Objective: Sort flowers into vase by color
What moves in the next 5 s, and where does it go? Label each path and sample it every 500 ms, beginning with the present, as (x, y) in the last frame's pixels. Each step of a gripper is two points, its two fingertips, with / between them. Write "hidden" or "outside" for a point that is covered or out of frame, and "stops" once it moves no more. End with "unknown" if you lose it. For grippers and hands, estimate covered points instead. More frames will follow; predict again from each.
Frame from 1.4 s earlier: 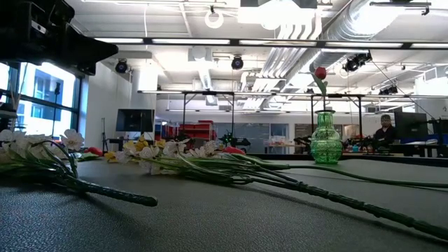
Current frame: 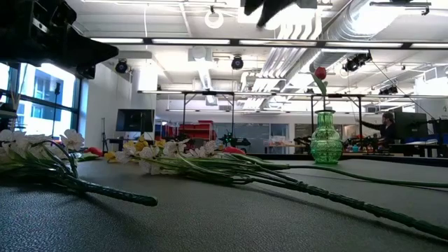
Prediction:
red tulip with long stem: (308, 167) (308, 167) (309, 167) (309, 167) (283, 155) (262, 120) (299, 75) (323, 48) (322, 53) (320, 63) (325, 78)
left gripper: (118, 48)/(117, 52) (118, 44)/(117, 48) (118, 39)/(117, 43) (118, 36)/(118, 41) (120, 46)/(118, 50) (120, 45)/(118, 48) (120, 38)/(119, 42) stops
right gripper: (259, 27)/(246, 15) (262, 78)/(252, 68) (264, 128)/(257, 121) (266, 169)/(262, 165) (247, 151)/(243, 147) (245, 109)/(241, 105) (290, 58)/(286, 55) (317, 28)/(314, 25) (318, 34)/(316, 31) (314, 40)/(318, 36) (311, 45)/(326, 41)

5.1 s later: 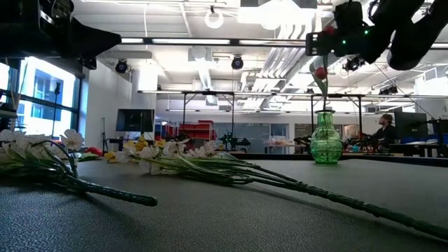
red tulip with long stem: (326, 81) (331, 82) (336, 82) stops
left gripper: (120, 36)/(120, 41) (120, 36)/(120, 41) (120, 36)/(120, 41) (120, 36)/(120, 40) (120, 36)/(120, 40) (120, 37)/(120, 40) (121, 40)/(120, 44) (123, 46)/(121, 50) (124, 50)/(122, 54) stops
right gripper: (311, 46)/(328, 42) (311, 53)/(329, 44) (312, 59)/(331, 47) (300, 51)/(313, 43) (256, 43)/(272, 46) (197, 88)/(216, 89) outside outside outside outside outside

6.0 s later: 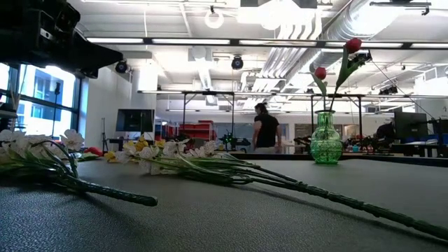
yellow glass vase: hidden hidden hidden hidden hidden hidden hidden hidden (401, 141) (393, 137) (383, 140)
yellow flower bunch: hidden hidden hidden hidden hidden hidden hidden hidden (372, 64) (361, 61) (353, 61)
right gripper: outside outside outside outside outside outside outside outside (385, 111)/(394, 108) (375, 106)/(384, 104) (366, 108)/(375, 105)

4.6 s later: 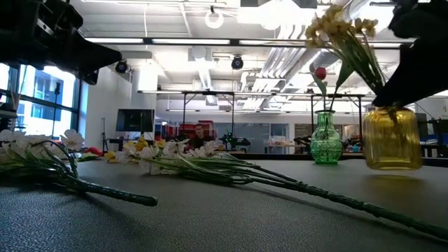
yellow glass vase: (392, 136) (381, 141) (375, 142) (370, 142) stops
yellow flower bunch: (359, 60) (351, 61) (356, 57) (365, 51) (369, 49) (364, 53) (337, 70) (344, 67) stops
left gripper: (121, 54)/(120, 58) (121, 54)/(120, 58) (121, 54)/(120, 58) (121, 54)/(120, 58) (121, 54)/(120, 58) (121, 54)/(120, 58) (121, 54)/(120, 58) (121, 54)/(120, 58) (121, 58)/(120, 62) (121, 65)/(120, 69) (121, 69)/(120, 73)
right gripper: (372, 105)/(382, 104) (365, 109)/(373, 106) (372, 108)/(377, 104) (384, 105)/(383, 101) (414, 99)/(409, 95) (389, 53)/(383, 48) (328, 55)/(312, 43) (326, 37)/(311, 22) outside (279, 137)/(262, 125) (254, 168)/(248, 163)

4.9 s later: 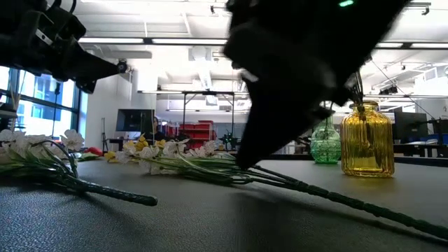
white flower bunch: (249, 174) (257, 171) (260, 170) (259, 170) (255, 166) (275, 127) (326, 8) (311, 17) (266, 3) (259, 1) (257, 2)
left gripper: (122, 68)/(120, 72) (120, 74)/(118, 79) (119, 77)/(118, 81) (119, 77)/(118, 81) (119, 78)/(118, 82) (117, 68)/(116, 72) (106, 21)/(106, 26) (119, 29)/(118, 35) (150, 27)/(148, 30) (211, 14)/(205, 8) (228, 9)/(219, 5)
right gripper: (243, 169)/(237, 163) (300, 168)/(293, 162) (302, 161)/(307, 158) (271, 166)/(296, 160) (258, 179)/(271, 174) (266, 134)/(270, 129) (297, 10)/(301, 4) (294, 21)/(298, 15) outside outside outside

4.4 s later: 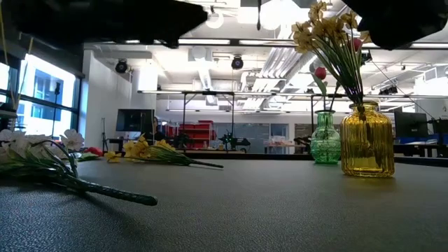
white flower bunch: (260, 1) (258, 2) (256, 2) (254, 2) (251, 3) (234, 4) (234, 4) (239, 5) (272, 4) (324, 6) (363, 13)
left gripper: (207, 15)/(202, 8) (225, 10)/(217, 6) (243, 5)/(231, 3) (260, 0)/(245, 0) (258, 0)/(247, 0) (241, 3)/(233, 0) (241, 5)/(234, 1) (236, 17)/(230, 13) (216, 52)/(216, 45) (182, 27)/(180, 21) (154, 9)/(151, 3)

